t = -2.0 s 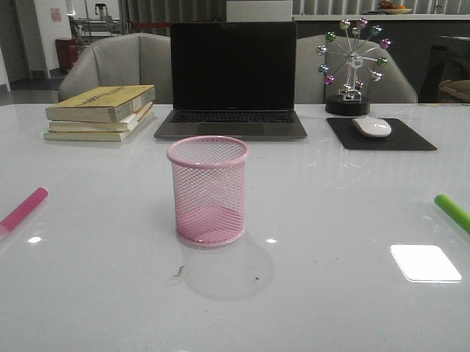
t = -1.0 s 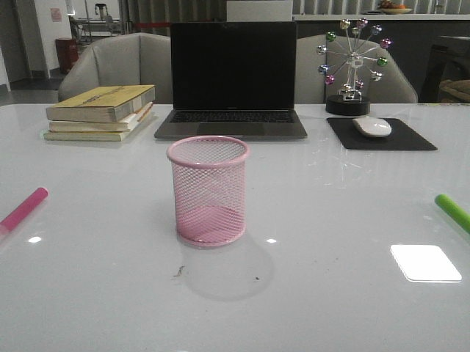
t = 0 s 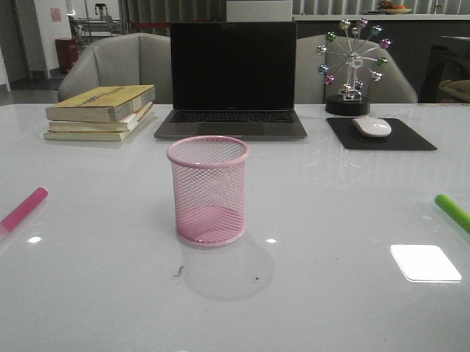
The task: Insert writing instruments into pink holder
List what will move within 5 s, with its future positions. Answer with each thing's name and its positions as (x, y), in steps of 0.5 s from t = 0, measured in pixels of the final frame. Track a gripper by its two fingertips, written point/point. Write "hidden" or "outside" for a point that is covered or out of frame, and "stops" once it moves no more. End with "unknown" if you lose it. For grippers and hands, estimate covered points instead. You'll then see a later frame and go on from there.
green marker pen: (462, 221) (462, 221) (462, 221) (462, 221) (461, 210) (458, 183) (455, 156) (353, 53) (231, 51) (207, 158) (205, 173)
robot's right gripper: outside outside outside (461, 198)/outside (439, 211)/outside (451, 215)/outside (428, 137)/(452, 137) outside outside (183, 118)/(210, 112) (222, 31)/(260, 27)

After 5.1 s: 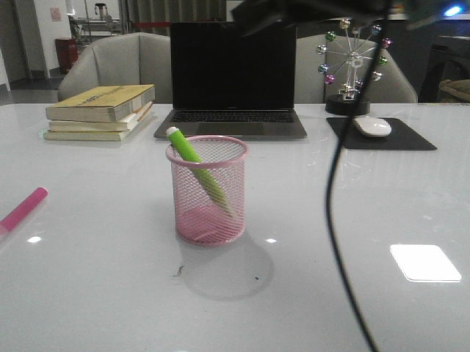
pink marker pen: (18, 215) (18, 215) (18, 215) (18, 215) (18, 215) (12, 213) (3, 209) (2, 163) (41, 85) (176, 37) (207, 117)
robot's left gripper: outside outside outside outside (1, 193)/(42, 193) (12, 198)/(39, 199) (13, 203)/(28, 204) (8, 149)/(23, 150) (62, 19)/(79, 20) outside (213, 84)/(231, 84)
robot's right gripper: (251, 19)/(290, 15) outside outside stops

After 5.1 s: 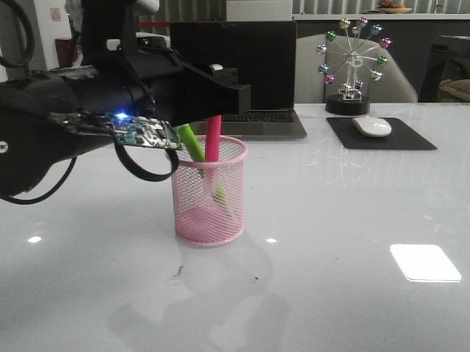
pink marker pen: (213, 132) (217, 177) stops
robot's left gripper: (213, 80)/(236, 80) (202, 40)/(236, 45) outside outside outside outside outside outside outside outside outside

